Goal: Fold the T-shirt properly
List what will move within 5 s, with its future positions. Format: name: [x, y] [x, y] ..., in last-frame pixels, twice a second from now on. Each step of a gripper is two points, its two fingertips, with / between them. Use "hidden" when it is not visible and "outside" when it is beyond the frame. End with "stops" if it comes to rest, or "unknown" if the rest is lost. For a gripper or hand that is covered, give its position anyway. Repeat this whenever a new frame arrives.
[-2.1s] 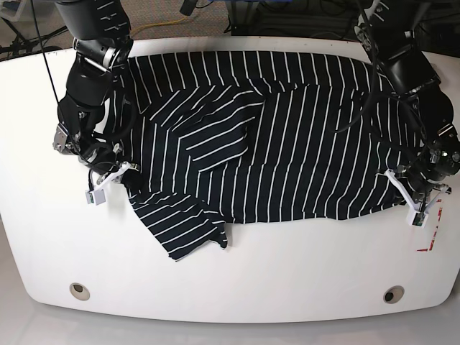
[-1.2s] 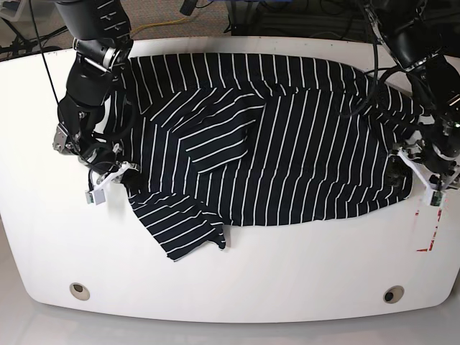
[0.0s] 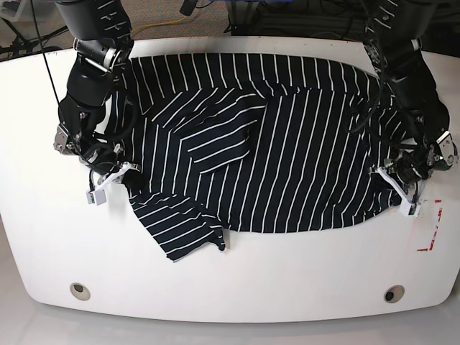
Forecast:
navy striped T-shirt: [257, 148] [249, 150] [244, 148] [244, 148] [243, 148] [242, 148] [241, 148] [241, 148] [252, 150] [259, 150] [265, 150]
robot's left gripper: [381, 192]/[380, 192] [353, 190]/[352, 188] [351, 164]/[329, 139] [386, 200]/[361, 182] [401, 197]/[377, 189] [355, 180]/[333, 170] [340, 171]/[327, 164] [332, 173]/[331, 173] [379, 210]/[378, 210] [400, 234]/[400, 234] [431, 246]/[416, 238]

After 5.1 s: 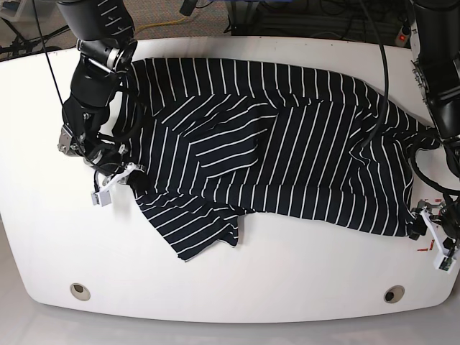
robot's left gripper: [439, 251]/[415, 241] [450, 235]/[426, 233] [434, 195]/[411, 194] [427, 185]/[409, 192] [408, 189]/[393, 199] [418, 185]/[403, 197] [411, 189]/[395, 201] [406, 205]/[396, 214] [394, 203]/[382, 210] [395, 209]/[394, 210] [395, 209]/[395, 209]

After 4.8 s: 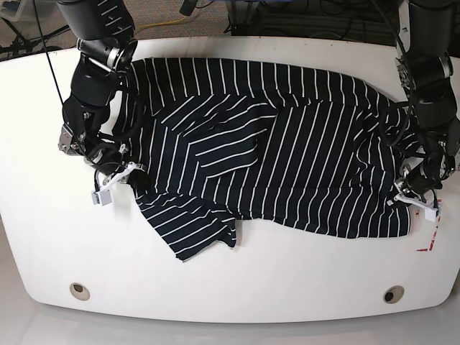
navy striped T-shirt: [266, 152] [266, 151] [256, 144] [256, 194] [269, 269] [282, 305] [288, 279] [270, 229] [249, 188] [251, 165] [253, 151]
robot's left gripper: [395, 210]/[395, 210] [395, 204]/[394, 205] [400, 221]/[399, 221] [402, 261]/[402, 261] [451, 315]/[450, 315] outside outside [436, 270]/[435, 269] [407, 194]/[406, 194] [399, 138]/[399, 137] [405, 109]/[404, 108]
robot's right gripper: [143, 181]/[141, 180] [141, 182]/[139, 182] [117, 185]/[116, 185] [94, 250]/[92, 250] [80, 341]/[77, 342] outside outside [72, 266]/[69, 267] [77, 202]/[74, 202] [86, 140]/[84, 141] [93, 98]/[91, 99]

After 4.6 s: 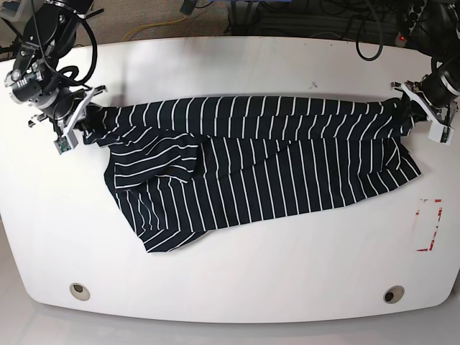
navy striped T-shirt: [252, 161] [253, 148] [254, 135] [255, 126] [255, 123] [251, 121] [247, 120] [247, 120] [250, 128] [251, 133] [249, 132]
robot's left gripper: [399, 132]/[398, 131] [408, 107]/[408, 106] [428, 101]/[408, 87] [455, 106]/[431, 88] [439, 98]/[419, 81] [392, 109]/[371, 90] [369, 103]/[348, 82] [353, 68]/[339, 51] [372, 97]/[358, 80] [397, 113]/[383, 96] [405, 119]/[390, 103]
robot's right gripper: [88, 129]/[86, 130] [92, 91]/[90, 92] [93, 82]/[76, 88] [97, 85]/[73, 94] [96, 85]/[73, 95] [71, 95]/[47, 97] [73, 95]/[51, 97] [90, 87]/[67, 89] [97, 88]/[73, 90] [97, 76]/[75, 76] [89, 91]/[69, 92]

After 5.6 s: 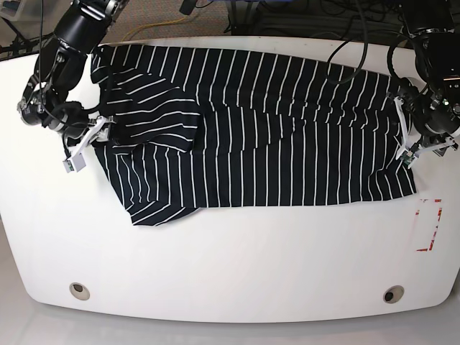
navy striped T-shirt: [250, 132] [250, 136] [250, 139] [252, 143] [257, 150] stops
robot's left gripper: [416, 144]/[393, 127] [415, 142]/[392, 124] [409, 128]/[386, 112] [393, 117]/[372, 100] [402, 116]/[382, 99] [403, 126]/[380, 108] [403, 117]/[380, 99] [399, 101]/[377, 85] [400, 103]/[378, 88] [403, 105]/[381, 89] [425, 124]/[399, 111]
robot's right gripper: [124, 140]/[105, 142] [136, 149]/[120, 148] [129, 158]/[129, 158] [128, 181]/[127, 181] [120, 195]/[110, 193] [107, 149]/[79, 153] [103, 94]/[74, 98] [122, 91]/[94, 96] [89, 95]/[78, 97] [69, 100]/[50, 106] [99, 96]/[81, 98]

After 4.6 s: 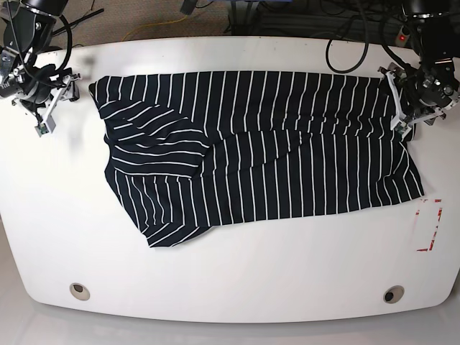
navy striped T-shirt: [257, 149] [257, 149] [257, 149] [257, 146] [258, 135] [259, 124] stops
robot's left gripper: [406, 107]/[384, 92] [433, 123]/[407, 111] [421, 105]/[398, 98] [404, 101]/[400, 99] [411, 80]/[410, 80] [421, 87]/[399, 78] [431, 130]/[410, 122] [411, 181]/[391, 176] [400, 181]/[381, 178] [406, 181]/[387, 178] [429, 184]/[403, 182]
robot's right gripper: [75, 99]/[56, 104] [101, 90]/[84, 92] [104, 89]/[86, 90] [103, 89]/[100, 89] [91, 77]/[87, 78] [95, 76]/[67, 80] [89, 126]/[66, 127] [116, 184]/[93, 186] [136, 206]/[116, 205] [167, 209]/[150, 208] [163, 205]/[160, 205]

